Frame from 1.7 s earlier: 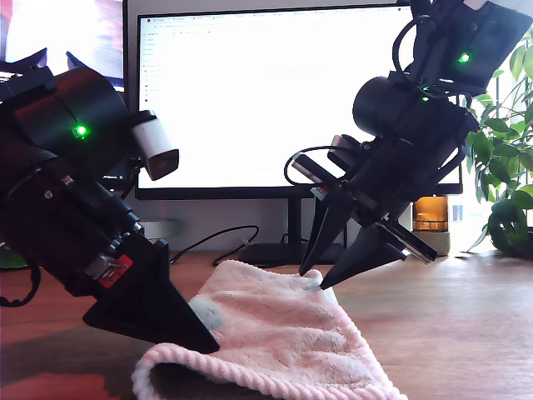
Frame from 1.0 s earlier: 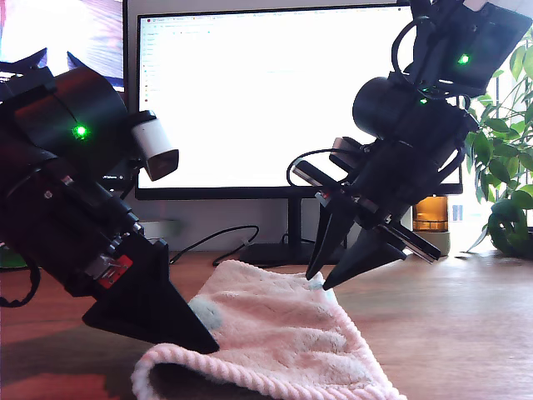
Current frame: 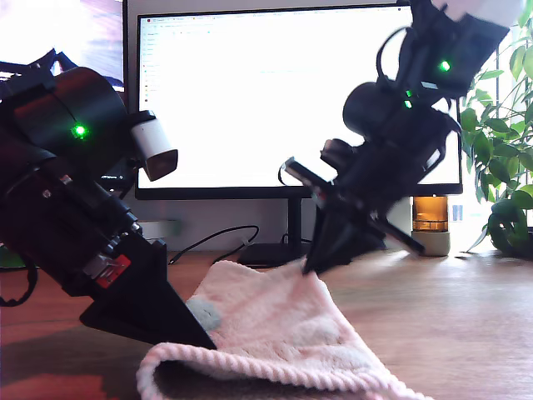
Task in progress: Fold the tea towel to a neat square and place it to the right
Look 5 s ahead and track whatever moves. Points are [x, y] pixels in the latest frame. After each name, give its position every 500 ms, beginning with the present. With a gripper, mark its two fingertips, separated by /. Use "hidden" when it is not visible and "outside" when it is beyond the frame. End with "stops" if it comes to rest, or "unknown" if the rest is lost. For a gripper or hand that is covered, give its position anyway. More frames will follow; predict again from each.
left gripper: [211, 352]/[216, 348] [210, 352]/[215, 348] [217, 305]/[222, 300] [202, 231]/[207, 225] [174, 218]/[182, 210] [146, 221]/[157, 211] [143, 282]/[155, 272] [147, 358]/[158, 349] [129, 387]/[145, 371] [98, 384]/[121, 356] [86, 388]/[121, 352]
right gripper: [304, 273]/[314, 277] [318, 277]/[329, 282] [310, 275]/[332, 285] [339, 214]/[349, 219] [365, 191]/[372, 196] [386, 182]/[394, 189] [391, 184]/[399, 191] [391, 188]/[400, 195] stops

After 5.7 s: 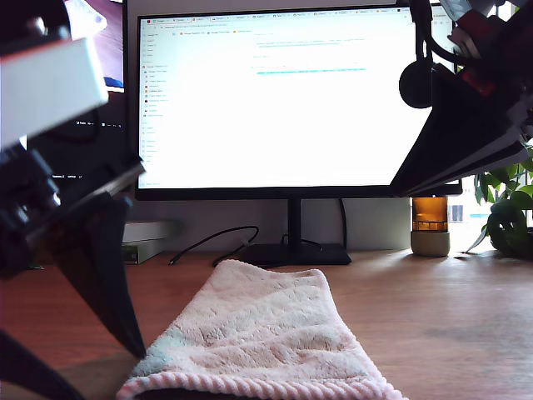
pink tea towel: [265, 340] [265, 340] [266, 341] [266, 341] [276, 338] [285, 338] [295, 315] [287, 320] [299, 335] [310, 340] [320, 350]
left gripper: [85, 398]/[142, 356] [100, 398]/[156, 373] [132, 398]/[156, 387] [141, 398]/[158, 393] [170, 361]/[178, 339] [184, 343]/[190, 316] [236, 254]/[237, 228] [215, 272]/[219, 243] [177, 299]/[187, 262] [117, 340]/[140, 289] [122, 349]/[146, 296]
right gripper: [391, 189]/[399, 196] [391, 189]/[399, 196] [391, 189]/[399, 196] [357, 184]/[368, 194] [322, 199]/[334, 211] [312, 288]/[328, 301] [301, 346]/[309, 365] [328, 357]/[331, 382] [343, 353]/[346, 384] [374, 333]/[383, 370] [407, 333]/[420, 370]

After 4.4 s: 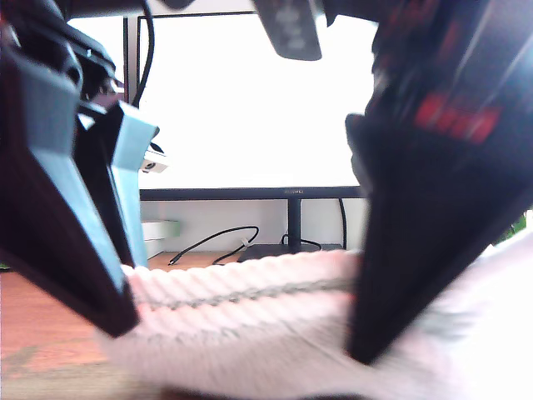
pink tea towel: [308, 335] [318, 352] [320, 339] [294, 319] [271, 311] [274, 315] [276, 315] [277, 315] [279, 314] [282, 313] [285, 310]
left gripper: [125, 328]/[144, 282] [108, 362]/[136, 304] [167, 303]/[176, 267] [179, 268]/[183, 242] [188, 237]/[188, 219] [198, 255]/[198, 239] [196, 253]/[199, 241] [194, 250]/[200, 242] [196, 267]/[203, 260] [201, 297]/[208, 290] [205, 321]/[212, 314]
right gripper: [357, 325]/[363, 360] [416, 346]/[431, 385] [371, 287]/[377, 314] [325, 252]/[329, 269] [301, 258]/[303, 273] [303, 261]/[306, 276] [312, 270]/[315, 284] [320, 280]/[324, 293] [324, 281]/[327, 293] [323, 277]/[326, 289] [322, 268]/[325, 279]

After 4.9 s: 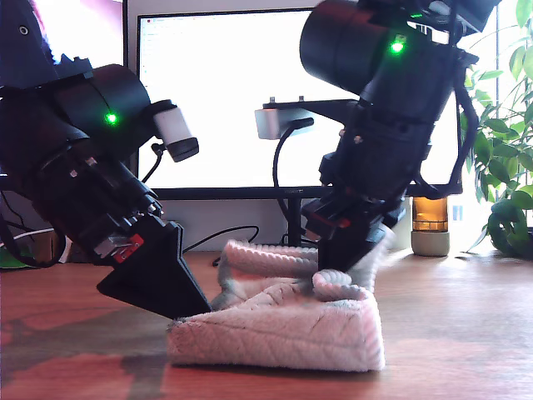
pink tea towel: [285, 312] [288, 305] [289, 305] [289, 310] [288, 315] [288, 317] [288, 317] [288, 317] [288, 317] [286, 318] [306, 299]
left gripper: [205, 321]/[212, 314] [205, 321]/[212, 314] [203, 294]/[209, 287] [199, 248]/[204, 243] [195, 203]/[200, 198] [170, 169]/[175, 163] [144, 161]/[150, 154] [150, 181]/[158, 170] [147, 189]/[156, 180] [143, 195]/[152, 185] [137, 203]/[147, 193]
right gripper: [322, 274]/[326, 285] [323, 244]/[325, 253] [321, 208]/[324, 215] [318, 168]/[322, 174] [315, 128]/[320, 133] [334, 106]/[339, 112] [334, 134]/[340, 140] [298, 252]/[304, 258] [252, 253]/[257, 258] [280, 310]/[285, 314] [298, 295]/[304, 299]

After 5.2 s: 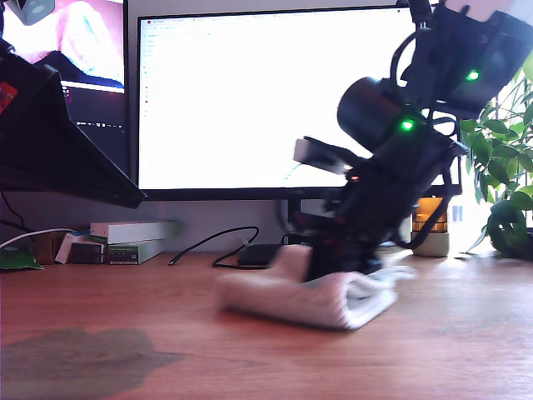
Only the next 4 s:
pink tea towel: [314, 291] [400, 289] [484, 295] [531, 307] stops
left gripper: [135, 207]/[145, 197] [133, 208]/[143, 198] [132, 208]/[142, 199] [132, 208]/[142, 199] [137, 199]/[145, 190] [148, 176]/[154, 168] [154, 162]/[160, 155] outside outside
right gripper: [305, 288]/[312, 292] [390, 287]/[398, 290] [441, 286]/[450, 289] outside outside outside outside outside outside

